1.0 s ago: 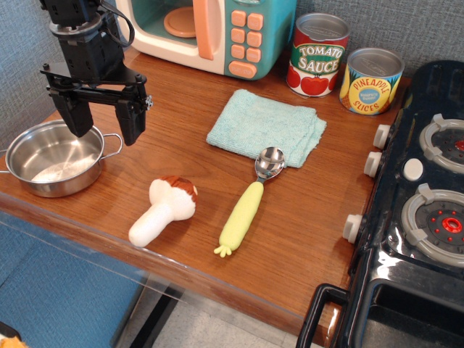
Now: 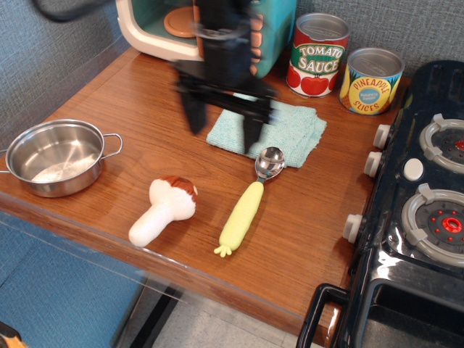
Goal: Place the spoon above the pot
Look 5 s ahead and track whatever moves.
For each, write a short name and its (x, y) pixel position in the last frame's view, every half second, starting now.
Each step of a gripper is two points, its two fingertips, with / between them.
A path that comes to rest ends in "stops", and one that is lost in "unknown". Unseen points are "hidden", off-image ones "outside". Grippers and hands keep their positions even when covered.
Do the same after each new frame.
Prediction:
spoon with yellow-green handle: (249, 202) (249, 202) (249, 202) (251, 207) (241, 149) (168, 88) (93, 63) (90, 76) (102, 92) (103, 92) (108, 94)
black robot gripper: (196, 133)/(249, 152) (242, 175)/(291, 198) (232, 204)/(279, 225) (239, 207)/(266, 220) (232, 144)/(257, 154) (161, 87)/(183, 96) (88, 63)/(108, 70) (83, 76)/(102, 83) (95, 92)/(114, 99) (96, 93)/(117, 101) (95, 96)/(130, 110)

